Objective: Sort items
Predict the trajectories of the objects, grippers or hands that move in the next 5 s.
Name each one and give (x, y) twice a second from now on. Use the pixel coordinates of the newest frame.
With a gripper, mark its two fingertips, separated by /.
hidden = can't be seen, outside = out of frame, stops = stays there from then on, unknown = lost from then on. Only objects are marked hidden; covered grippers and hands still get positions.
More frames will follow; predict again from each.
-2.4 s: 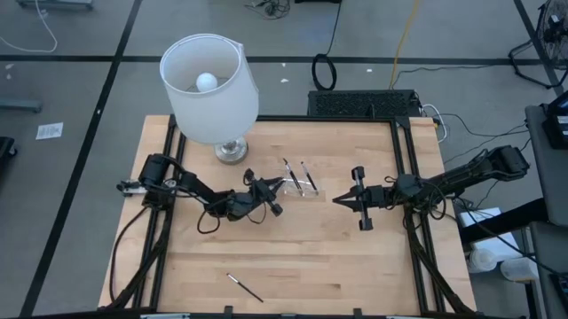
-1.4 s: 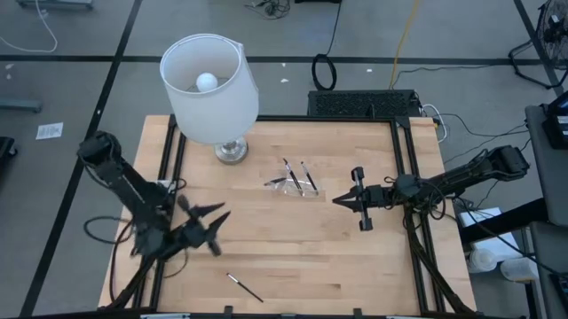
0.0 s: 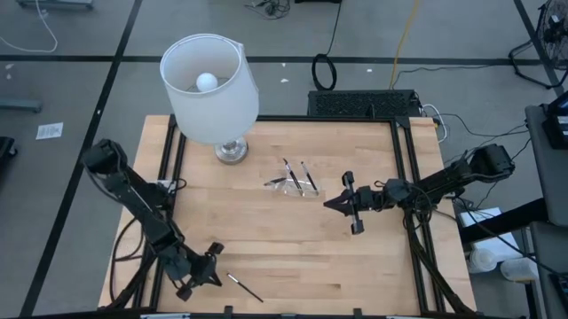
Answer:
thin black makeup brush with silver ferrule: (245, 287) (245, 287) (245, 287) (245, 287) hidden (252, 278) stops
robot's left gripper: (220, 285)/(220, 286) (230, 299)/(230, 299) (234, 300)/(234, 301) (246, 308)/(246, 308) (258, 291)/(258, 291) (269, 274)/(269, 274) (258, 286)/(258, 286) (227, 249)/(227, 249) (227, 232)/(227, 232) (212, 223)/(212, 223) (210, 210)/(210, 210)
robot's right gripper: (324, 203)/(324, 203) (325, 202)/(325, 202) (325, 206)/(325, 206) (327, 219)/(327, 219) (327, 224)/(327, 224) (327, 224)/(327, 224) (327, 226)/(327, 226) (328, 231)/(328, 231) (297, 246)/(297, 246) (278, 256)/(278, 256) (278, 261)/(278, 261)

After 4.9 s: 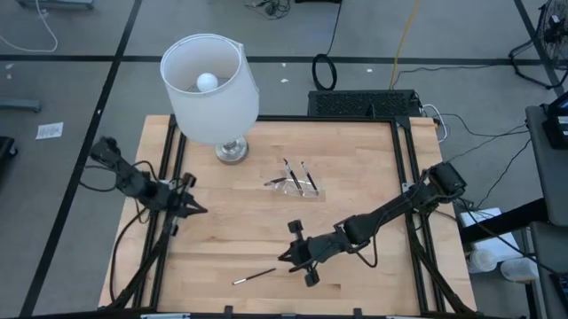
thin black makeup brush with silver ferrule: (254, 276) (254, 276) (254, 276) (254, 276) (254, 276) (254, 276) (255, 277) (265, 275) (278, 273) (286, 271) (288, 269)
robot's right gripper: (278, 260)/(278, 260) (273, 252)/(273, 252) (267, 263)/(267, 263) (260, 275)/(260, 275) (260, 281)/(255, 269) (265, 282)/(261, 271) (266, 276)/(265, 271) (286, 266)/(286, 266) (302, 270)/(302, 270) (296, 272)/(296, 269) (271, 281)/(270, 271)

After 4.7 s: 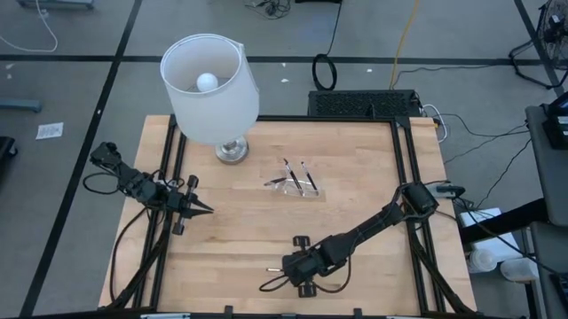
thin black makeup brush with silver ferrule: (288, 270) (288, 268) (289, 265) (287, 263) (284, 261) (294, 245) (315, 211) (308, 189) (301, 183) (294, 177) (290, 173)
robot's left gripper: (214, 210)/(213, 212) (214, 210)/(213, 212) (214, 210)/(213, 212) (214, 210)/(213, 212) (214, 210)/(213, 212) (214, 210)/(213, 213) (214, 210)/(214, 212) (214, 207)/(214, 209) (215, 199)/(215, 201) stops
robot's right gripper: (293, 274)/(293, 269) (276, 277)/(275, 266) (288, 265)/(288, 260) (289, 263)/(289, 262) (275, 262)/(275, 262) (282, 247)/(282, 247) (308, 207)/(308, 207) (302, 184)/(302, 184) (282, 178)/(282, 178) (286, 167)/(286, 167) (286, 167)/(286, 167)

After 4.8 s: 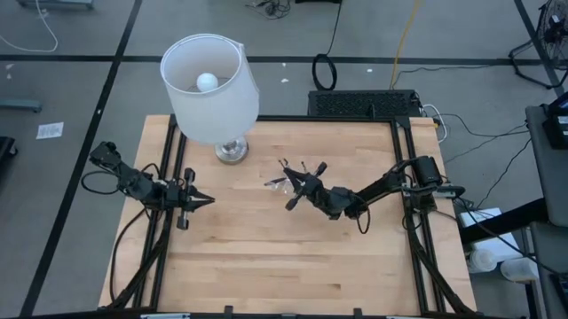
robot's left gripper: (215, 199)/(215, 201) (214, 197)/(214, 199) (214, 197)/(214, 200) (214, 198)/(214, 200) (214, 198)/(214, 200) (214, 198)/(214, 200) (214, 198)/(214, 200) (214, 198)/(214, 200) (213, 184)/(213, 186) (205, 166)/(206, 167) (216, 167)/(216, 167)
robot's right gripper: (285, 168)/(285, 168) (287, 165)/(287, 165) (288, 166)/(288, 166) (290, 168)/(290, 168) (290, 170)/(290, 170) (289, 171)/(290, 170) (288, 172)/(289, 171) (286, 172)/(289, 169) (319, 194)/(319, 194) (352, 194)/(352, 194) (357, 184)/(357, 184)

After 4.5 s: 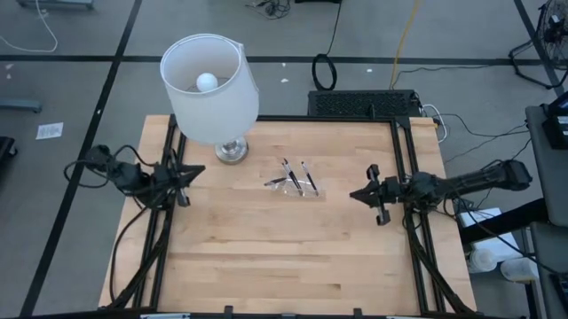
robot's left gripper: (205, 166)/(206, 167) (216, 167)/(216, 167) (220, 177)/(220, 177) (218, 181)/(218, 181) (221, 192)/(221, 192) (222, 192)/(222, 192) (222, 200)/(222, 203) (225, 194)/(225, 195) stops
robot's right gripper: (352, 194)/(352, 194) (357, 184)/(357, 184) (360, 181)/(360, 181) (362, 183)/(362, 183) (359, 182)/(359, 182) stops

